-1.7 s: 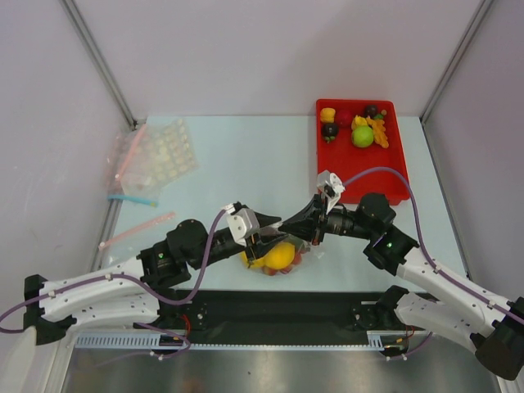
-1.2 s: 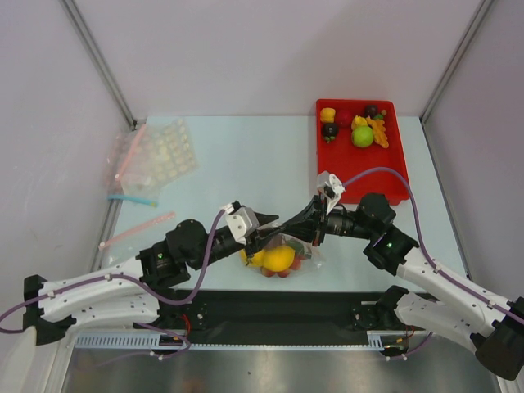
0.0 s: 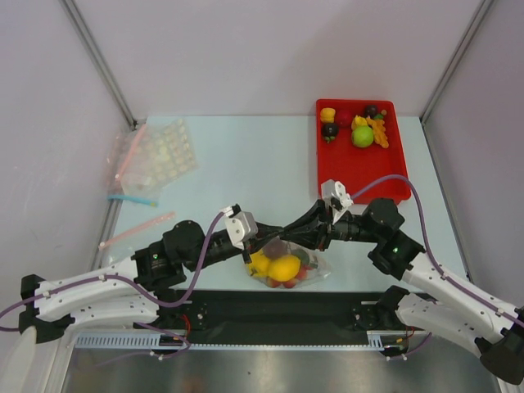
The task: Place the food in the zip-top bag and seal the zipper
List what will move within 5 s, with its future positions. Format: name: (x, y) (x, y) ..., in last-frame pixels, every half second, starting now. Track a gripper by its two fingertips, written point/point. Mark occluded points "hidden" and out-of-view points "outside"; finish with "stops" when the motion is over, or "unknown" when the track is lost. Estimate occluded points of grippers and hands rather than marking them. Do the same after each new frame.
clear zip-top bag of toy food: (286, 260) (286, 261) (286, 261) (288, 266) (287, 267) (282, 270) (274, 274) stops
robot's left gripper: (283, 229)/(283, 229) (283, 231)/(283, 231) (276, 219)/(285, 239) (288, 231)/(292, 244) (286, 233)/(288, 239) (289, 239)/(289, 239) (287, 242)/(287, 242) (285, 241)/(285, 242) (285, 240)/(285, 240) (285, 239)/(285, 239) (284, 233)/(287, 242)
robot's right gripper: (279, 235)/(280, 231) (275, 237)/(275, 237) (277, 238)/(277, 238) (283, 238)/(283, 238) (283, 239)/(283, 239) (284, 241)/(284, 240) (283, 243)/(283, 234) (279, 243)/(279, 243) (280, 249)/(279, 243) (278, 248)/(277, 247) (278, 250)/(278, 250)

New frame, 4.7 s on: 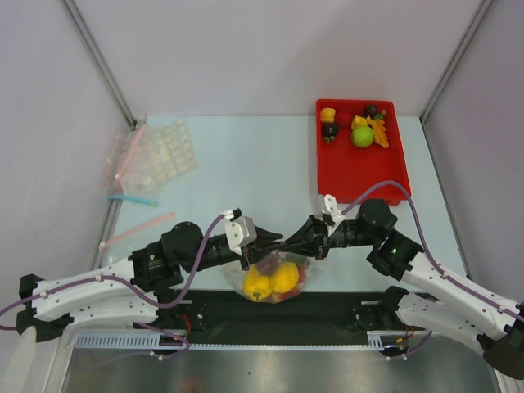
clear zip-top bag of toy food: (273, 274) (273, 274) (277, 271) (279, 271) (314, 241) (323, 230) (325, 219) (304, 209) stops
robot's left gripper: (284, 237)/(285, 241) (284, 231)/(288, 245) (287, 236)/(290, 246) (289, 241)/(289, 241) (290, 237)/(290, 237) (291, 226)/(291, 226) (277, 207)/(277, 207) (250, 190)/(265, 196) (213, 185)/(243, 186) (202, 190)/(230, 186) (208, 189)/(237, 190)
robot's right gripper: (277, 248)/(277, 248) (280, 249)/(280, 249) (283, 246)/(283, 246) (289, 241)/(289, 241) (347, 198)/(347, 198) (382, 190)/(382, 190) (363, 191)/(363, 191) (347, 179)/(366, 188) (353, 169)/(377, 186) (373, 174)/(396, 192) (371, 179)/(393, 198)

